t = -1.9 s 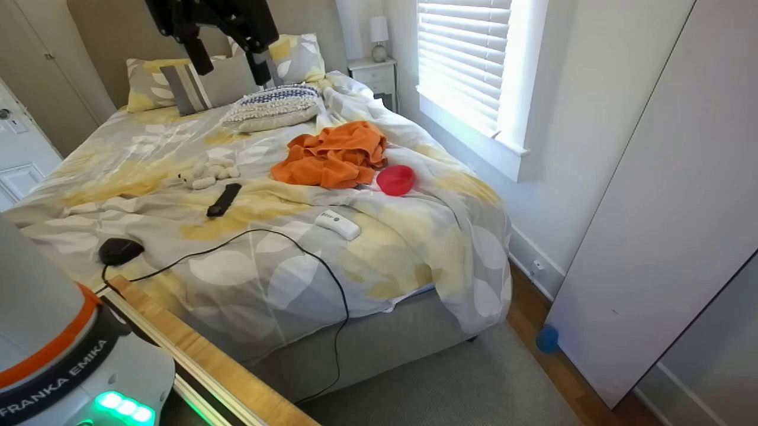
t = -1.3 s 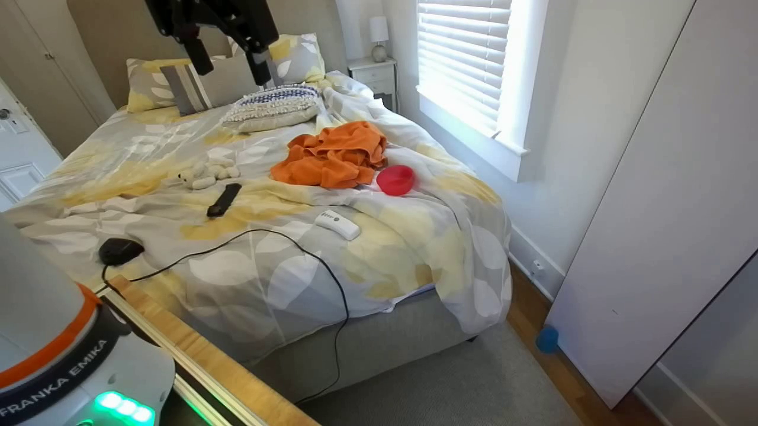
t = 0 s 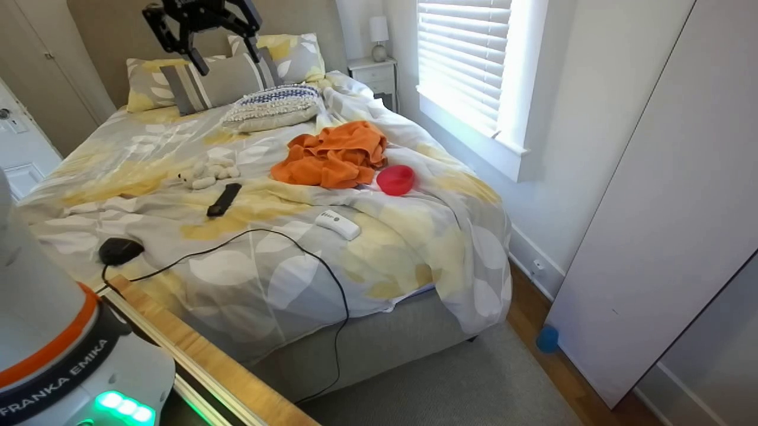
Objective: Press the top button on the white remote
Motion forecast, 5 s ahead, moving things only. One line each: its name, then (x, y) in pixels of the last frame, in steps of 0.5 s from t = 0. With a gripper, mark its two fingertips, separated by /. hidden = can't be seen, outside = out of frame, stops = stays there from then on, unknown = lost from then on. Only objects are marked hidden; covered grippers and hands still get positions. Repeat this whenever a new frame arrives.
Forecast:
gripper: (258, 61)/(210, 74) (278, 96)/(237, 110) (294, 136)/(258, 148) (300, 141)/(264, 152) (305, 149)/(271, 160) (315, 179)/(296, 183) (316, 194)/(315, 194) (319, 206)/(319, 206) (322, 211)/(322, 211) stops

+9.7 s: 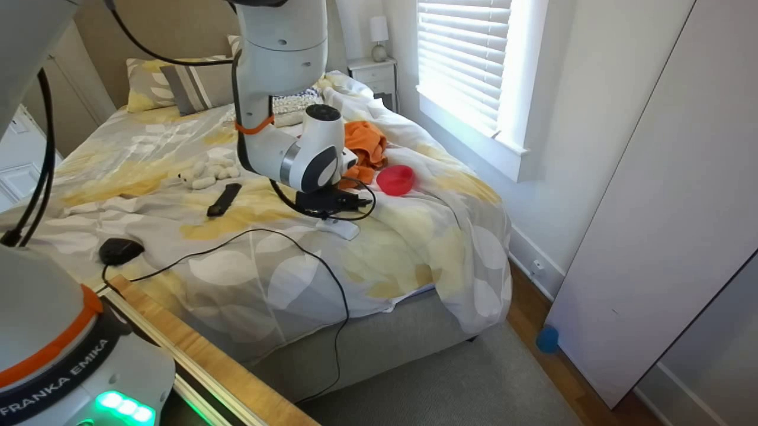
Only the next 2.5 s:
gripper: (325, 218)/(325, 218) (324, 213)/(324, 213) (308, 194)/(307, 194) (298, 189)/(291, 190) (299, 172)/(271, 177) (294, 165)/(257, 167)

